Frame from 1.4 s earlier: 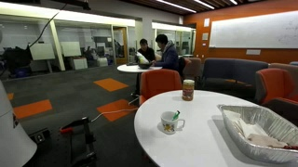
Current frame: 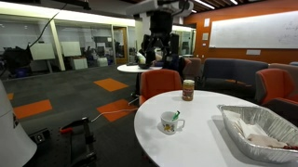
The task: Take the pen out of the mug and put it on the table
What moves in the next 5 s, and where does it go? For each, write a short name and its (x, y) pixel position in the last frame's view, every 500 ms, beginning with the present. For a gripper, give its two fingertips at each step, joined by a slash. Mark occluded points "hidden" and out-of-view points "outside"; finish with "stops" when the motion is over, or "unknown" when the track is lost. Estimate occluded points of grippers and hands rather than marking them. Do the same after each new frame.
green pen: (173, 120) (173, 120) (173, 120) (173, 120) (173, 120) (173, 120) (173, 120) (173, 120) (173, 120) (172, 120) (167, 114)
gripper: (166, 68)/(149, 64) (166, 95)/(153, 89) (169, 109)/(156, 102) (170, 110)/(156, 103) (170, 112)/(157, 105) (171, 113)/(158, 107) (169, 113)/(157, 107) (168, 115)/(163, 112) (173, 120)/(166, 115) (172, 122)/(170, 120) (171, 114)/(170, 113)

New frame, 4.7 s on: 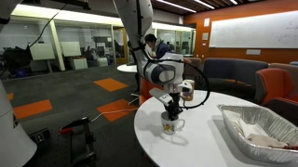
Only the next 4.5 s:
green pen: (172, 120) (164, 108) (157, 102) (158, 106) (162, 110) (164, 111) stops
gripper: (173, 120)/(171, 119) (167, 108)/(165, 107) (158, 99)/(156, 99) (158, 107)/(156, 106) (163, 110)/(161, 109) (169, 108)/(164, 106) (177, 97)/(166, 94) (176, 89)/(164, 87) (173, 86)/(160, 84) (170, 87)/(157, 85)

